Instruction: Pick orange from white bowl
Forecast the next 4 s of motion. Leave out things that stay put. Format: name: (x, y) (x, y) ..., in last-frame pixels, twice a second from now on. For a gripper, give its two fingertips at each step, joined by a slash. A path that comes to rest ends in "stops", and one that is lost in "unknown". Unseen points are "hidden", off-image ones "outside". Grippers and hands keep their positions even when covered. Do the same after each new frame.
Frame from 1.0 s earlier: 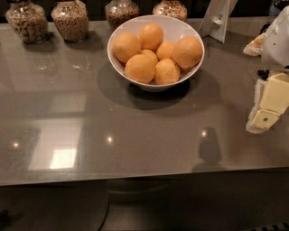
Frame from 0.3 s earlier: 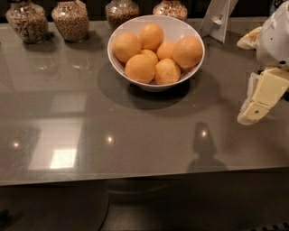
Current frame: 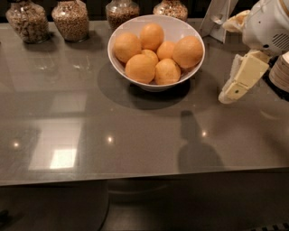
white gripper with cream fingers: (223, 100)/(224, 26) (207, 69)/(212, 7) (199, 59)/(206, 0) (195, 59)/(203, 2) (187, 56)/(197, 10) (182, 57)/(188, 24) (181, 67)/(188, 28) (182, 67)/(190, 33) (183, 68)/(191, 37)

